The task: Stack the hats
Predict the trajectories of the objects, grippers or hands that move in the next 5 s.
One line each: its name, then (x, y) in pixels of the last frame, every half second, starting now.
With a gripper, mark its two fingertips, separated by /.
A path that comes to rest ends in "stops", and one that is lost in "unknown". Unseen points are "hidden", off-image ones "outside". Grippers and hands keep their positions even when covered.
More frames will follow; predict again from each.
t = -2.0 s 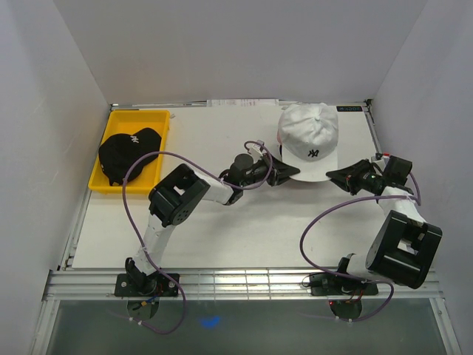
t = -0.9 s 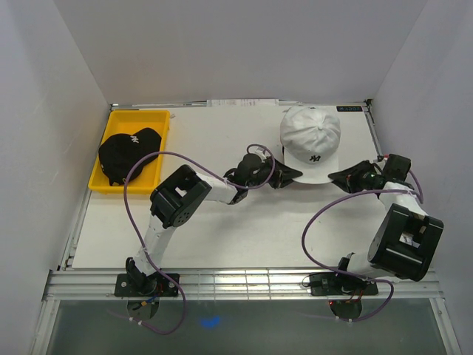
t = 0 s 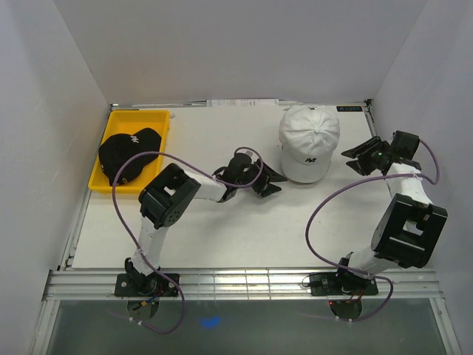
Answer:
white baseball cap: (308, 142) (308, 142) (301, 144) (292, 147) (280, 151) (277, 151) (276, 151) (276, 151) (276, 151) stops
pink baseball cap: (307, 146) (307, 146) (300, 149) (293, 152) (281, 156) (278, 157) stops
robot's left gripper: (281, 188)/(286, 179) (281, 130)/(289, 123) (277, 107)/(286, 103) (276, 115)/(286, 112) (271, 115)/(281, 112) (264, 113)/(273, 108) (243, 97)/(252, 92) (257, 108)/(267, 107) (265, 119)/(273, 119) stops
robot's right gripper: (343, 153)/(348, 162) (345, 137)/(350, 146) (328, 123)/(335, 131) (312, 133)/(319, 140) (305, 150)/(309, 154) (306, 152)/(313, 159) (313, 146)/(321, 153) (303, 103)/(314, 109) (283, 113)/(289, 115) (287, 117)/(288, 117) (290, 119)/(291, 120)

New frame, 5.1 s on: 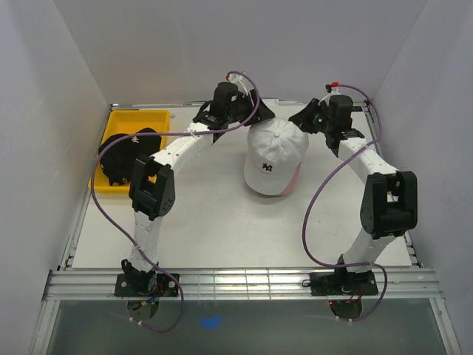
robot's left gripper: (263, 119)/(272, 116) (239, 126)/(250, 122) (230, 163)/(240, 158) (240, 166)/(248, 162) (246, 169)/(251, 166) (251, 174)/(252, 174) (245, 184)/(253, 180) (255, 190)/(262, 183) (260, 192)/(264, 184) (261, 191)/(264, 185) (262, 189)/(263, 186)

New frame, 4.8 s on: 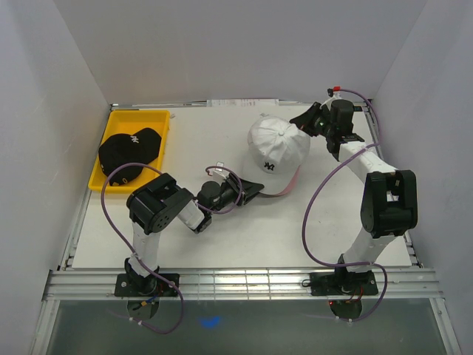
white baseball cap: (276, 154) (277, 153) (275, 154) (267, 156) stops
pink baseball cap: (277, 160) (278, 159) (277, 160) (270, 163) stops
robot's left gripper: (262, 189)/(263, 186) (262, 191)/(263, 187) (261, 198)/(261, 197) (259, 200)/(259, 200) (252, 208)/(255, 204) (241, 220)/(247, 212) (226, 204)/(233, 198) (143, 147)/(155, 131) (116, 160)/(127, 145) (120, 169)/(131, 157) (126, 165)/(126, 165)
robot's right gripper: (290, 123)/(290, 124) (291, 124)/(291, 124) (290, 127)/(290, 127) (289, 143)/(294, 146) (290, 131)/(299, 137) (292, 125)/(304, 132) (301, 115)/(315, 125) (303, 123)/(318, 131) (299, 136)/(314, 142) stops

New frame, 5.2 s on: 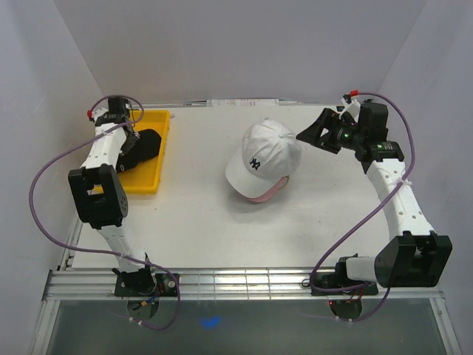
black baseball cap: (131, 149) (123, 121) (140, 121) (159, 127) (191, 138) (225, 163) (246, 174) (247, 176) (248, 175) (249, 174) (248, 170)
robot's left gripper: (123, 153)/(123, 153) (118, 116)/(118, 116) (155, 129)/(155, 129) (163, 116)/(163, 116) (197, 133)/(197, 133) (214, 160)/(214, 160) (237, 170)/(237, 170) (247, 170)/(247, 170) (248, 166)/(248, 166) (245, 164)/(245, 164) (248, 160)/(248, 160)
robot's right gripper: (298, 136)/(311, 142) (293, 128)/(306, 132) (274, 128)/(287, 128) (251, 123)/(262, 119) (249, 119)/(258, 113) (253, 128)/(255, 113) (257, 145)/(254, 124) (244, 162)/(244, 138) (248, 150)/(248, 148) (263, 166)/(265, 138) (252, 167)/(254, 140)

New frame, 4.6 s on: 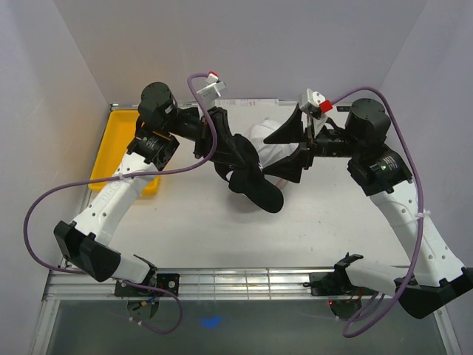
black baseball cap: (248, 174) (248, 169) (253, 164) (264, 158) (282, 129) (294, 112) (300, 117) (303, 118) (305, 120) (306, 122) (305, 125)
robot's left gripper: (245, 164)/(245, 164) (249, 158)/(249, 158) (252, 154)/(252, 154) (252, 129)/(248, 138) (237, 106)/(247, 109) (271, 145)/(289, 149) (276, 155)/(294, 158) (281, 154)/(294, 155) (283, 154)/(297, 156) (282, 156)/(296, 158) (291, 156)/(292, 156)
robot's right gripper: (262, 168)/(263, 141) (250, 167)/(251, 140) (249, 154)/(249, 153) (259, 145)/(259, 145) (290, 103)/(290, 103) (299, 92)/(299, 92) (308, 90)/(309, 90) (314, 92)/(314, 92) (318, 95)/(318, 95) (320, 96)/(320, 96) (321, 101)/(321, 102)

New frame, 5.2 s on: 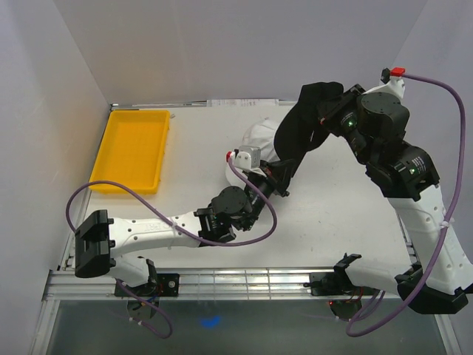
black baseball cap: (305, 126) (279, 99) (269, 84) (272, 112) (272, 130) (273, 135) (270, 138) (268, 144) (266, 150) stops
robot's left gripper: (293, 158)/(293, 158) (271, 132)/(271, 132) (257, 104)/(257, 104) (258, 131)/(258, 131) (249, 148)/(249, 148) (255, 154)/(255, 154) (247, 156)/(247, 156) (246, 163)/(246, 163) (243, 170)/(243, 170) (243, 173)/(243, 173) (243, 178)/(243, 178)
robot's right gripper: (320, 102)/(322, 104) (332, 96)/(354, 109) (341, 101)/(371, 115) (303, 98)/(333, 101) (288, 103)/(316, 103) (287, 109)/(314, 109) (286, 115)/(312, 114) (283, 120)/(307, 120) (278, 124)/(300, 126) (293, 113)/(312, 121) (289, 118)/(304, 128)

